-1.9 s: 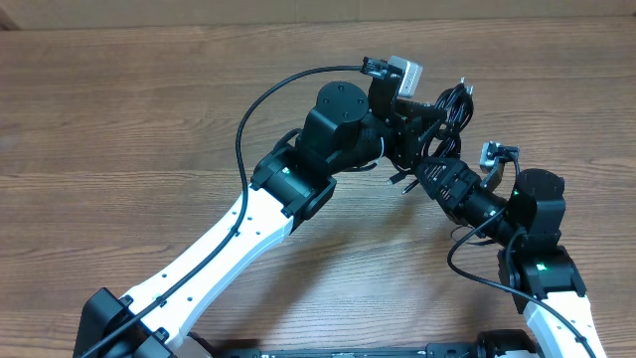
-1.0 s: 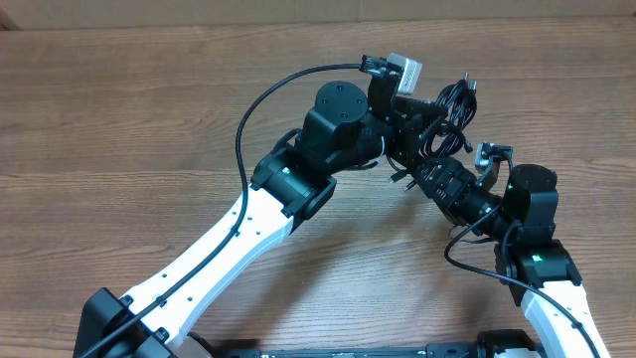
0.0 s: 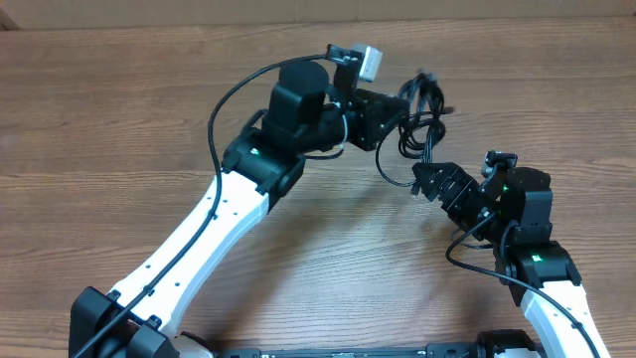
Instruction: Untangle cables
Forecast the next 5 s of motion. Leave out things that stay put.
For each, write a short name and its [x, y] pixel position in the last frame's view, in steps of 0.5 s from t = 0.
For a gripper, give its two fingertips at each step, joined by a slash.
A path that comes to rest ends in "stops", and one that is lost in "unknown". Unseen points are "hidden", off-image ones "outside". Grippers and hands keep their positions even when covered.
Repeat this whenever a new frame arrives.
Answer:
tangled black cable bundle: [420, 121] [413, 118] [408, 123] [385, 134] [381, 156] [376, 178] [382, 180] [387, 178] stops
robot's left gripper: [406, 106]/[406, 106] [399, 108]/[399, 108] [399, 109]/[399, 109] [375, 112]/[376, 112] [362, 140]/[362, 140] [368, 167]/[369, 167] [372, 174]/[372, 175] [377, 168]/[377, 168] [377, 164]/[377, 171] [370, 154]/[373, 188] [375, 157]/[379, 189]
robot's right gripper: [415, 170]/[440, 192] [425, 173]/[452, 198] [427, 174]/[458, 198] [394, 186]/[420, 179] [391, 191]/[416, 180] [391, 190]/[416, 178] [391, 192]/[412, 179] [389, 207]/[395, 194] [391, 203]/[391, 203] [393, 192]/[393, 192] [390, 200]/[390, 199]

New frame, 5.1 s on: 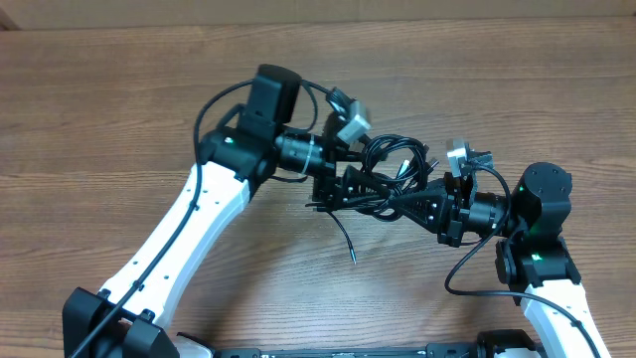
tangled black cable bundle: [388, 180] [385, 179] [374, 161] [371, 152] [377, 153] [374, 162] [371, 172] [373, 180] [371, 183] [350, 165] [332, 151]
robot's left gripper: [386, 159]/[388, 193] [391, 175]/[391, 176] [379, 145]/[379, 146] [379, 144]/[380, 144] [386, 149]/[386, 150] [383, 152]/[383, 153] [376, 179]/[377, 179] [385, 189]/[385, 190] [374, 179]/[374, 179] [349, 161]/[349, 162] [328, 148]/[328, 148]
robot's right gripper: [391, 200]/[391, 200] [389, 210]/[392, 189] [388, 194]/[404, 176] [396, 175]/[418, 174] [398, 176]/[422, 177] [390, 184]/[410, 168] [390, 186]/[411, 175] [398, 182]/[425, 181] [417, 179]/[450, 193] [436, 183]/[470, 207] [427, 168]/[459, 188]

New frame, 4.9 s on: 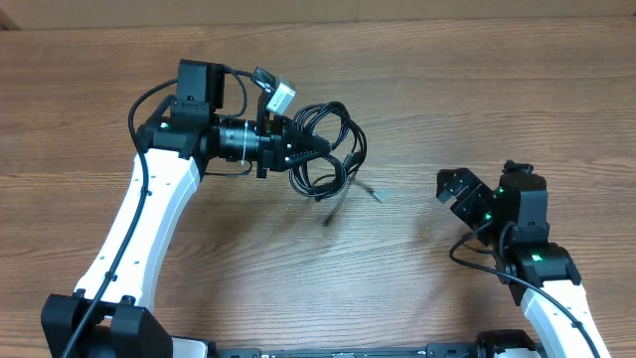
tangled black cable bundle: [329, 151] [346, 149] [375, 154] [401, 168] [408, 169] [398, 158] [381, 133] [391, 126] [408, 134] [418, 139] [417, 144]
robot's left gripper: [328, 148]/[328, 148] [333, 141]/[333, 141] [374, 147]/[374, 147] [404, 171]/[404, 171] [410, 179]/[410, 179] [397, 164]/[397, 164] [379, 111]/[379, 111] [384, 101]/[384, 101] [407, 116]/[407, 116] [431, 140]/[432, 140] [432, 144]/[432, 144]
robot's right gripper: [438, 176]/[471, 202] [390, 184]/[411, 169] [383, 204]/[397, 179] [388, 190]/[413, 182] [401, 182]/[433, 189] [406, 176]/[438, 185] [398, 163]/[422, 167] [414, 146]/[411, 178] [417, 160]/[417, 184] [415, 165]/[415, 181] [417, 173]/[417, 173]

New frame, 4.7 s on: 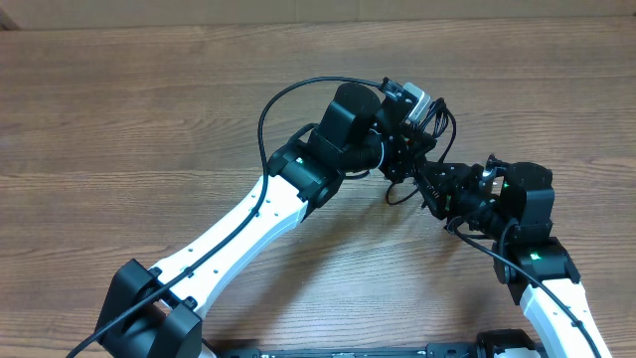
tangled black cable bundle: [422, 142] [413, 145] [403, 148] [394, 140] [384, 124] [409, 119] [421, 127] [431, 139] [436, 146] [418, 141] [406, 135]
robot's left gripper: [433, 143]/[433, 143] [422, 140]/[422, 140] [392, 131]/[392, 131] [359, 118]/[359, 118] [381, 115]/[381, 115] [409, 119]/[410, 119] [422, 131]/[422, 131] [436, 144]/[436, 144] [443, 151]/[443, 151] [414, 134]/[414, 134] [400, 130]/[400, 130]
robot's right gripper: [415, 168]/[415, 178] [417, 173]/[417, 173] [411, 157]/[411, 157] [396, 173]/[396, 173] [398, 161]/[406, 165] [402, 158]/[401, 168] [402, 162]/[401, 168] [403, 163]/[402, 168] [403, 165]/[403, 165] [402, 161]/[402, 161] [398, 164]/[398, 164]

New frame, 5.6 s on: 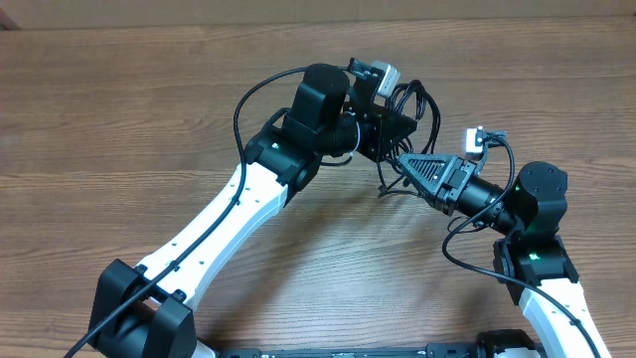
tangled black cable bundle: [408, 129] [420, 125] [430, 137] [425, 139] [398, 138] [390, 129] [405, 119] [420, 126] [428, 126] [436, 126] [442, 130]
robot's left gripper: [414, 126]/[415, 126] [425, 127]/[425, 127] [438, 143]/[438, 144] [439, 145]/[439, 145] [397, 126]/[397, 126] [397, 117]/[397, 117] [415, 113]/[415, 113] [429, 127]/[430, 127] [439, 134]/[440, 134] [445, 121]/[445, 121] [459, 136]/[459, 136]

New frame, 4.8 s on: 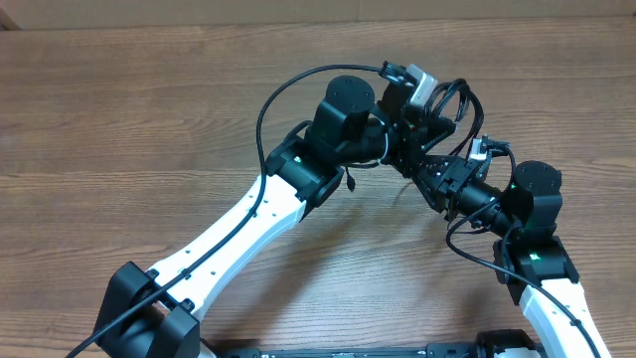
tangled black cable bundle: [440, 126] [441, 135] [427, 135] [400, 128] [399, 126] [417, 129] [427, 133] [431, 134] [422, 135] [410, 137] [408, 131]
robot's left gripper: [453, 129]/[453, 129] [459, 137]/[459, 137] [454, 141]/[454, 141] [407, 114]/[408, 114] [401, 109]/[401, 109] [435, 127]/[435, 127] [435, 127]/[435, 127] [440, 132]/[440, 132] [444, 135]/[444, 135] [422, 130]/[423, 131] [418, 121]/[418, 121]
robot's right gripper: [406, 161]/[407, 168] [406, 166]/[406, 166] [406, 158]/[408, 179] [406, 153]/[409, 183] [407, 163]/[402, 196] [403, 175]/[401, 187] [402, 178]/[401, 184] [402, 179]/[401, 183] [402, 179]/[402, 179] [401, 168]/[401, 168] [403, 156]/[397, 182]

